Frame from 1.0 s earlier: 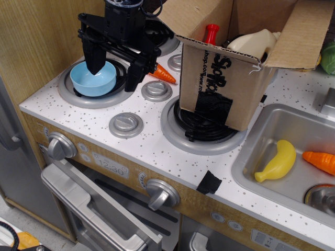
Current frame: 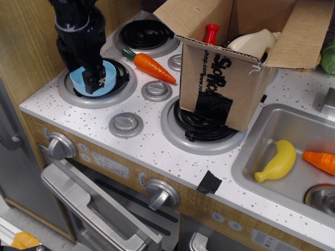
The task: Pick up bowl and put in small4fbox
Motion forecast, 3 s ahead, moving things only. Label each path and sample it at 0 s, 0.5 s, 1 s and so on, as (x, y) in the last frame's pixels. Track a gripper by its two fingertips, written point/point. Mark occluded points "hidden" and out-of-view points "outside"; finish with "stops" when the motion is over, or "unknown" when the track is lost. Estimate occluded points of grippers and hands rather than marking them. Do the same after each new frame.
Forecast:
light blue bowl: (93, 78) (93, 78) (92, 78) (70, 58) (85, 6) (154, 0) (204, 1)
black robot gripper: (75, 74)/(91, 94) (81, 81)/(93, 99) (88, 88)/(98, 102) (85, 73)/(88, 77) (105, 19)/(109, 23) outside (224, 11)/(228, 15)

